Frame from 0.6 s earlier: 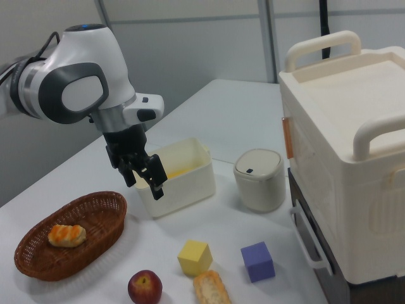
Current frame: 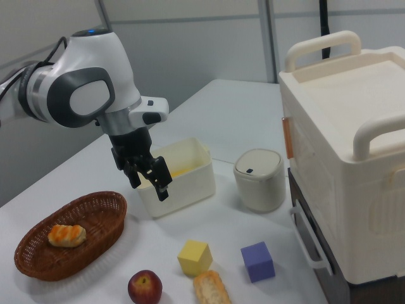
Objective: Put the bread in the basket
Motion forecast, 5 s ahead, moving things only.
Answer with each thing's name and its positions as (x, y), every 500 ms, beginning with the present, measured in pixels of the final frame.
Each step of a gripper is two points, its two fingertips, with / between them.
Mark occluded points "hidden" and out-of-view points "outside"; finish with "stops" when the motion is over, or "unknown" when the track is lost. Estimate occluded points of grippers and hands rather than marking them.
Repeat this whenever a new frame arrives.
long golden bread: (213, 295) (213, 295) (213, 295) (213, 295) (213, 295) (213, 295) (209, 288) (192, 261) (164, 241) (117, 235) (77, 231)
gripper: (163, 199)/(138, 188) (169, 200)/(144, 189) (182, 205)/(153, 196) (188, 223)/(157, 214) (208, 256)/(170, 253) (230, 299)/outside outside outside (170, 242)/(154, 244) (104, 220)/(86, 221) (78, 222)/(52, 225)

